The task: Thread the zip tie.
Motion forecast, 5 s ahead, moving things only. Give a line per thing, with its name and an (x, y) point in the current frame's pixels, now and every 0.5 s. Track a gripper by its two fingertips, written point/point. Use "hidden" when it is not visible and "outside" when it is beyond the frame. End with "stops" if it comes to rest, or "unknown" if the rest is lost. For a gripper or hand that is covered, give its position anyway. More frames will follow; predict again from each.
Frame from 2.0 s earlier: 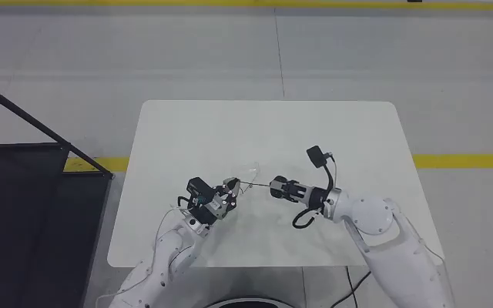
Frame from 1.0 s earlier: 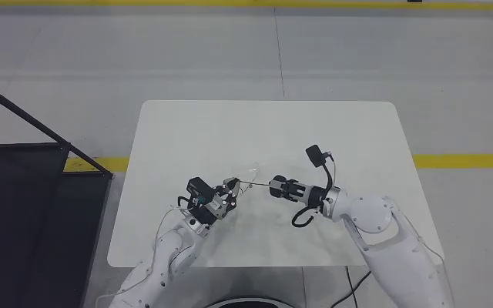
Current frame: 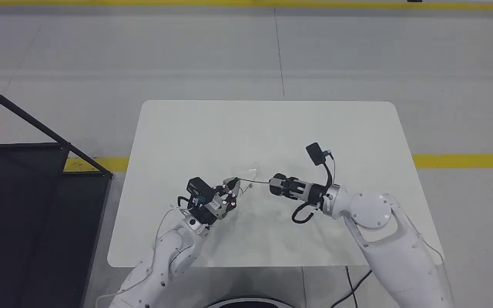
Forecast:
black zip tie: (255, 182) (255, 183) (258, 183) (261, 183) (256, 184) (255, 185) (253, 184) (252, 183) (249, 183) (246, 184) (245, 183)
robot's right gripper: (270, 181)/(270, 181) (270, 182)/(270, 182) (272, 182)/(272, 182) (278, 186)/(278, 186) (271, 185)/(271, 185) (270, 186)/(270, 186) (269, 184)/(269, 184) (267, 184)/(267, 184) (264, 184)/(264, 184) (260, 184)/(260, 185) (256, 184)/(256, 184)

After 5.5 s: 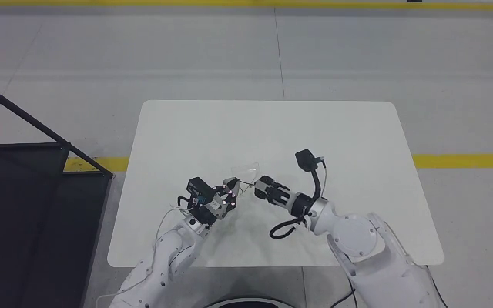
black zip tie: (240, 187) (240, 187) (239, 186) (239, 187) (240, 187) (240, 187) (239, 186) (241, 183) (246, 182) (250, 181) (251, 183)
robot's left gripper: (239, 178)/(239, 179) (235, 175)/(236, 175) (239, 179)/(239, 179) (240, 179)/(240, 179) (241, 180)/(241, 180) (242, 181)/(242, 181) (236, 177)/(237, 177) (237, 175)/(237, 175) (245, 172)/(245, 172) (247, 171)/(248, 171) (250, 174)/(250, 175)
robot's right gripper: (256, 182)/(256, 182) (262, 183)/(262, 183) (258, 185)/(258, 185) (258, 182)/(258, 182) (256, 184)/(256, 184) (255, 183)/(255, 183) (260, 180)/(268, 185) (270, 189)/(286, 199) (269, 192)/(274, 194) (265, 194)/(271, 192) (257, 190)/(260, 188)

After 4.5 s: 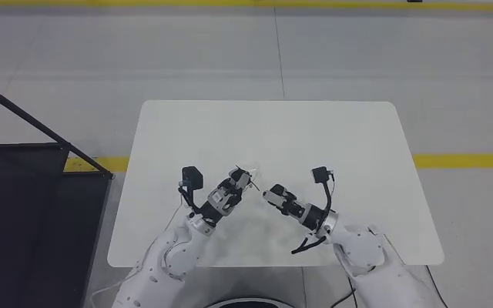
black zip tie: (244, 173) (245, 175) (245, 174) (244, 174) (242, 169) (240, 158) (240, 160) (240, 165) stops
robot's left gripper: (247, 171)/(248, 171) (250, 174)/(250, 175) (249, 173)/(249, 174) (247, 173)/(247, 173) (245, 171)/(249, 174) (243, 173)/(251, 181) (233, 176)/(236, 184) (225, 176)/(224, 185) (238, 184)/(219, 179) (249, 190)/(225, 175) (253, 183)/(237, 172)
robot's right gripper: (265, 194)/(271, 192) (257, 190)/(260, 188) (254, 191)/(257, 190) (254, 190)/(254, 190) (255, 190)/(256, 190) (259, 186)/(259, 186) (267, 187)/(267, 187) (270, 195)/(269, 195) stops

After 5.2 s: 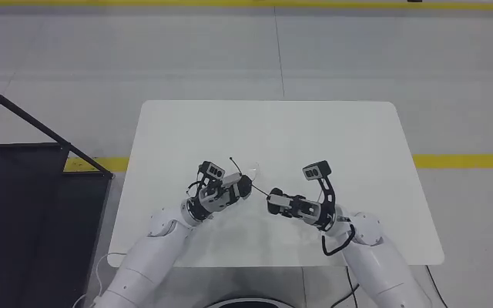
black zip tie: (237, 168) (243, 172) (242, 169) (240, 165) (240, 167) (248, 181) (252, 193) (250, 193) (248, 180) (253, 172) (258, 168)
black zip tie: (256, 187) (257, 189) (257, 187) (257, 186) (258, 186) (266, 187) (277, 188) (277, 187) (263, 185) (258, 181) (257, 177)
robot's left gripper: (253, 182)/(237, 172) (250, 180)/(239, 173) (249, 180)/(236, 172) (250, 179)/(239, 172) (244, 176)/(244, 176) (247, 184)/(246, 184) (243, 195)/(242, 195) (238, 199)/(238, 199) (230, 191)/(213, 193) (189, 174)/(192, 193) (191, 175)/(199, 196)
robot's right gripper: (267, 197)/(267, 197) (267, 196)/(267, 196) (269, 194)/(269, 194) (268, 195)/(268, 195) (268, 195)/(268, 195) (279, 188)/(278, 188) (292, 184)/(292, 184) (293, 187)/(292, 187) (275, 193)/(275, 193) (262, 188)/(262, 188) (259, 190)/(259, 190)

